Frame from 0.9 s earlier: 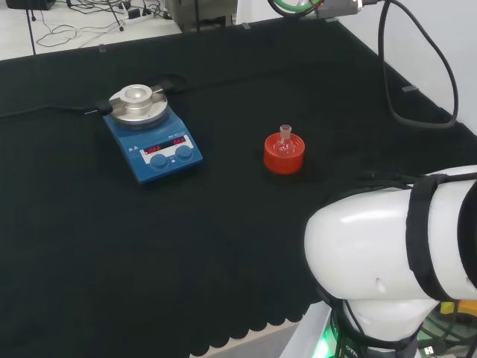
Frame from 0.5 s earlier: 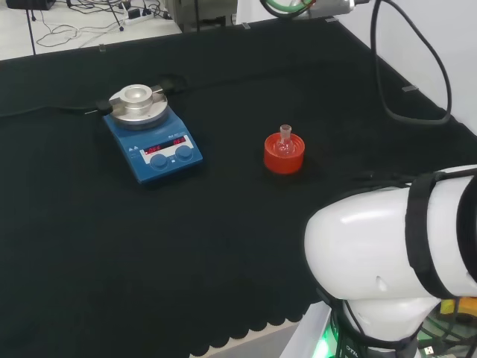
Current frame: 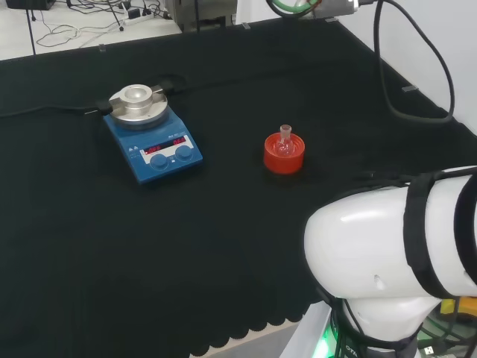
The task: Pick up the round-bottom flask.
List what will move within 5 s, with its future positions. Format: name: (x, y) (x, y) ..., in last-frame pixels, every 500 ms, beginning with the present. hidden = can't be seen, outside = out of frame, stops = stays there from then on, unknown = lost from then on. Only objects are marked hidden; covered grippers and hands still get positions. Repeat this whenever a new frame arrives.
robot's hand: outside outside (291, 12) (296, 39) (290, 72) (289, 91) (290, 113) (287, 119) (285, 124) (283, 129) (282, 132)

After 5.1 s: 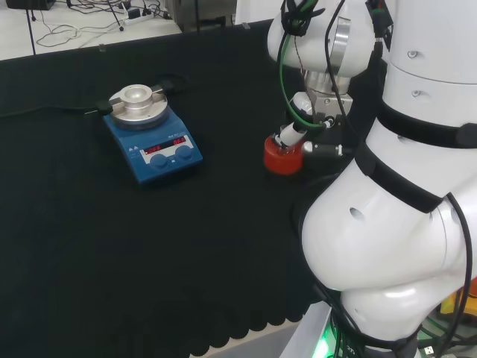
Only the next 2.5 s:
clear glass round-bottom flask: (285, 142) (285, 142) (285, 142) (285, 142) (286, 138) (285, 126)
robot's hand: (283, 131) (287, 131) (285, 133) (286, 134) (288, 130) (287, 119)

